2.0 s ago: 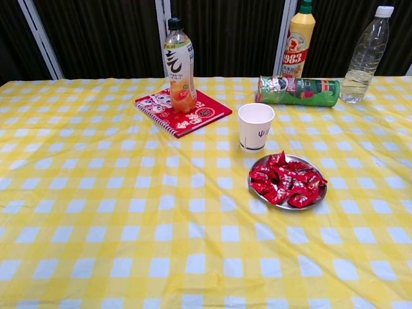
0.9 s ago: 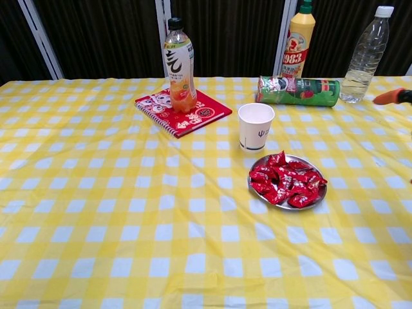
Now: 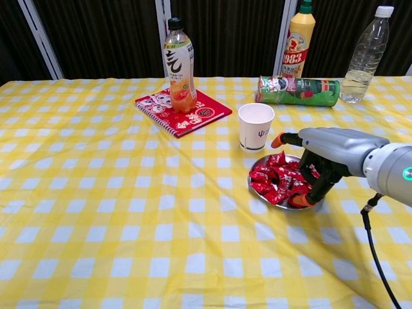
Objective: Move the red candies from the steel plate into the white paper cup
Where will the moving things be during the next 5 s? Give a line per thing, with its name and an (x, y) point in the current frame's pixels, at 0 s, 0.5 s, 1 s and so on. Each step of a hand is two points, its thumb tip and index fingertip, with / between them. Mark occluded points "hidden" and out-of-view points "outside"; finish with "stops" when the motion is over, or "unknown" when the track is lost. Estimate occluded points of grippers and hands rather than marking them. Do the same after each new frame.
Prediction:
round steel plate: (288, 182) (288, 182) (288, 182) (288, 182) (294, 190) stops
red wrapped candy: (277, 160) (277, 160) (277, 164) (276, 165) (280, 170) (276, 156) (279, 117) (271, 84) (261, 77) (258, 86) (254, 93)
red wrapped candy: (277, 196) (277, 196) (278, 196) (279, 196) (277, 191) (273, 180) (276, 141) (265, 107) (254, 98) (251, 106) (247, 112)
red wrapped candy: (285, 179) (285, 179) (286, 180) (285, 180) (290, 182) (287, 174) (290, 137) (281, 104) (271, 98) (268, 106) (265, 112)
red wrapped candy: (299, 188) (299, 188) (299, 188) (299, 188) (303, 199) (299, 201) stops
red wrapped candy: (302, 200) (302, 200) (302, 200) (301, 200) (305, 211) (299, 213) stops
red wrapped candy: (303, 176) (303, 176) (303, 176) (303, 176) (309, 185) stops
red wrapped candy: (315, 183) (315, 183) (316, 185) (317, 187) (323, 192) stops
red wrapped candy: (261, 187) (261, 187) (262, 188) (263, 189) (265, 192) (264, 193) (267, 195) stops
red wrapped candy: (261, 174) (261, 174) (261, 176) (261, 179) (264, 176) (262, 177) (269, 180) stops
red wrapped candy: (298, 167) (298, 167) (297, 167) (296, 167) hidden (297, 175) stops
five-fingered robot hand: (293, 200)/(272, 146) (294, 201)/(272, 148) (292, 201)/(274, 160) (287, 200)/(270, 162) (284, 188)/(276, 173) (281, 177)/(273, 161) (284, 140)/(277, 121) (274, 105)/(268, 88) (262, 97)/(258, 81) (259, 105)/(256, 90) (255, 111)/(252, 96)

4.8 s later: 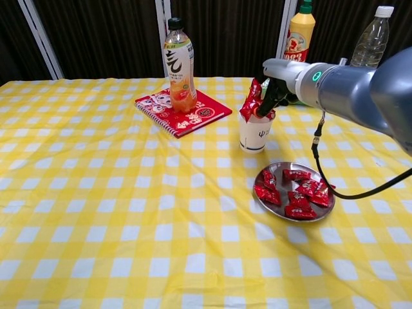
red wrapped candy: (255, 90) (253, 97) (254, 87) (258, 90) (255, 119) hidden hidden hidden hidden hidden hidden
red wrapped candy: (265, 110) (264, 115) (263, 107) (268, 110) (266, 101) (266, 109) (265, 120) stops
five-fingered robot hand: (256, 109)/(253, 93) (254, 115)/(252, 99) (254, 105)/(252, 91) (259, 107)/(257, 92) (256, 101)/(251, 98) (253, 110)/(248, 96) (249, 119)/(245, 90) (256, 119)/(248, 85) (301, 159)/(283, 120) (318, 200)/(299, 162) (305, 218)/(289, 184)

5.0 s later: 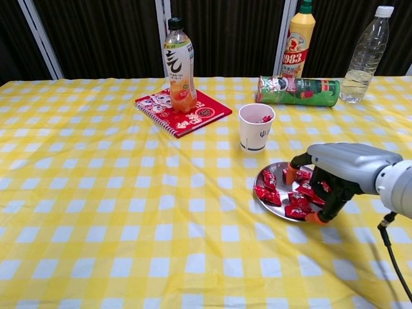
red wrapped candy: (298, 200) (302, 200) (298, 193) (293, 167) (286, 121) (272, 88) (262, 95) (257, 112) (257, 116) stops
red wrapped candy: (300, 212) (298, 212) (294, 207) (290, 184) (282, 137) (267, 103) (258, 107) (254, 118) stops
five-fingered robot hand: (305, 218)/(289, 184) (303, 217)/(293, 192) (299, 206)/(293, 191) (295, 176)/(290, 167) (287, 130)/(283, 121) (272, 97)/(270, 88) (263, 100)/(260, 94) (262, 108)/(254, 100) (273, 124)/(261, 102) (301, 161)/(283, 127) (321, 198)/(302, 167)

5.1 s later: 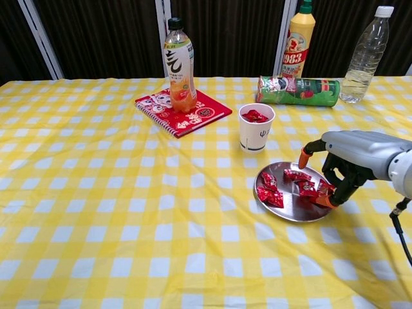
red wrapped candy: (307, 189) (309, 192) (307, 186) (300, 160) (283, 109) (263, 97) (259, 111) (260, 114) stops
five-fingered robot hand: (316, 200)/(301, 169) (309, 203)/(301, 184) (303, 192)/(301, 185) (295, 165)/(295, 159) (277, 113)/(278, 107) (259, 102)/(259, 96) (255, 113)/(249, 106) (267, 110)/(258, 93) (295, 133)/(282, 112) (326, 183)/(312, 167) (324, 203)/(310, 181)

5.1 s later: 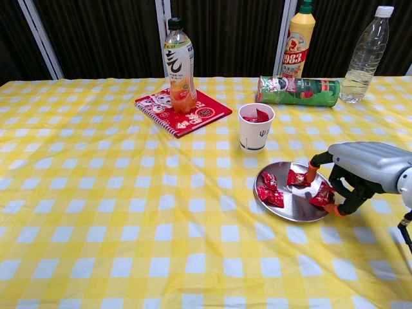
red wrapped candy: (323, 196) (321, 194) (321, 195) (321, 194) (321, 194) (319, 190) (316, 180) (300, 137) (272, 102) (262, 110) (257, 113)
five-fingered robot hand: (324, 206)/(310, 182) (322, 203)/(311, 187) (319, 205)/(312, 190) (318, 202)/(311, 187) (318, 199)/(311, 183) (317, 187)/(313, 191) (315, 174)/(312, 181) (300, 131)/(296, 138) (273, 95)/(268, 102) (263, 102)/(259, 108) (259, 98)/(248, 84)

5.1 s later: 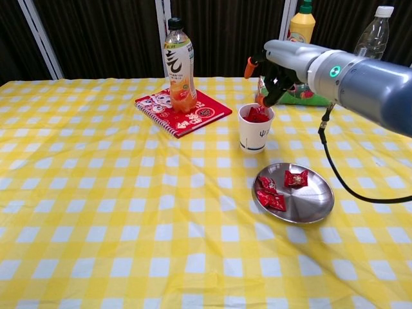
red wrapped candy: (271, 201) (271, 201) (271, 201) (271, 201) (273, 203) (272, 194) (269, 137) (265, 109) (262, 102) (257, 110) (261, 113)
red wrapped candy: (296, 178) (296, 178) (296, 178) (296, 178) (298, 181) hidden (304, 184) stops
five-fingered robot hand: (258, 97)/(246, 78) (281, 142)/(266, 115) (275, 203)/(261, 174) (270, 209)/(259, 185) (271, 211)/(266, 195) (268, 197)/(266, 192) (265, 140)/(263, 134) (262, 111)/(261, 106) (259, 102)/(259, 100) (252, 109)/(245, 99) (252, 95)/(244, 80)

